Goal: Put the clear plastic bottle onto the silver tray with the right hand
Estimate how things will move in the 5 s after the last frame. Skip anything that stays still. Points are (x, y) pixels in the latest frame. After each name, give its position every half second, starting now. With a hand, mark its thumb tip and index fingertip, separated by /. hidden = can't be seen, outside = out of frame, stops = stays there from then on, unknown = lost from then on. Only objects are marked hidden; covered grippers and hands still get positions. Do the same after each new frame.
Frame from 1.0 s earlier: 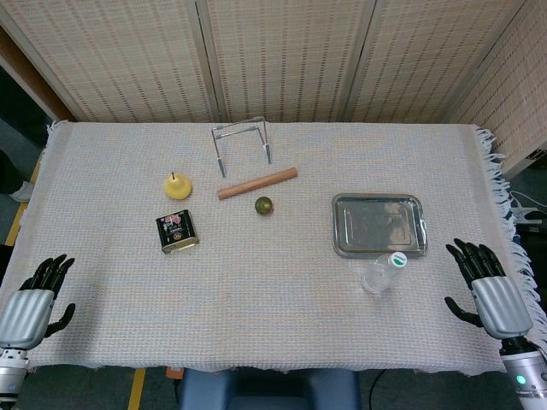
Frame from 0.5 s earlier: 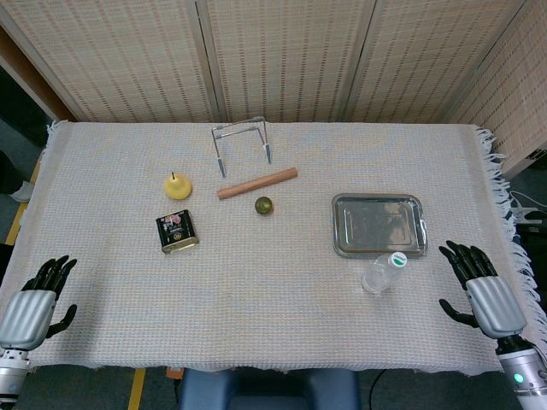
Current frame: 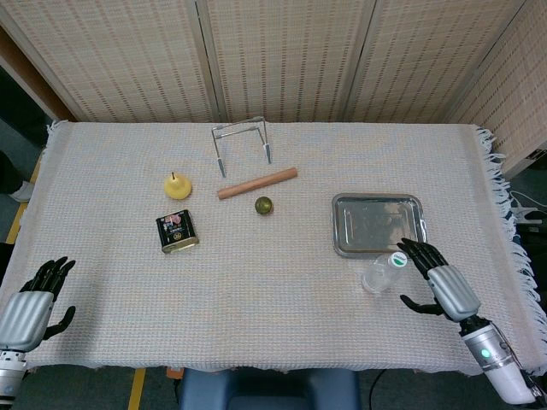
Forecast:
clear plastic bottle: (383, 273) (373, 268) (375, 269) (393, 244) (379, 243) (372, 246) (391, 234) (366, 227) (380, 236) (378, 225) (382, 215)
left robot hand: (73, 307)/(74, 261) (75, 309)/(79, 263) (75, 309)/(79, 263) (77, 310)/(80, 264) (78, 311)/(82, 265) (78, 311)/(83, 265) (79, 312)/(84, 266) (80, 313)/(86, 266) stops
right robot hand: (401, 296)/(397, 243) (373, 287)/(368, 235) (372, 278)/(368, 246) (388, 251)/(387, 222) (379, 249)/(376, 220) (374, 252)/(369, 224) (382, 244)/(382, 215) (362, 239)/(359, 208) (374, 243)/(373, 214) (372, 234)/(371, 204) (378, 220)/(378, 192)

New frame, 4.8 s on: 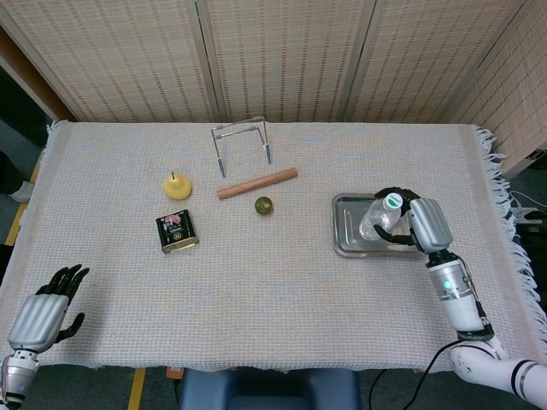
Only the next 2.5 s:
right robot hand: (374, 225)/(374, 196) (384, 213)/(384, 185) (380, 220)/(378, 194) (379, 231)/(380, 181) (401, 244)/(399, 193) (451, 276)/(456, 226)

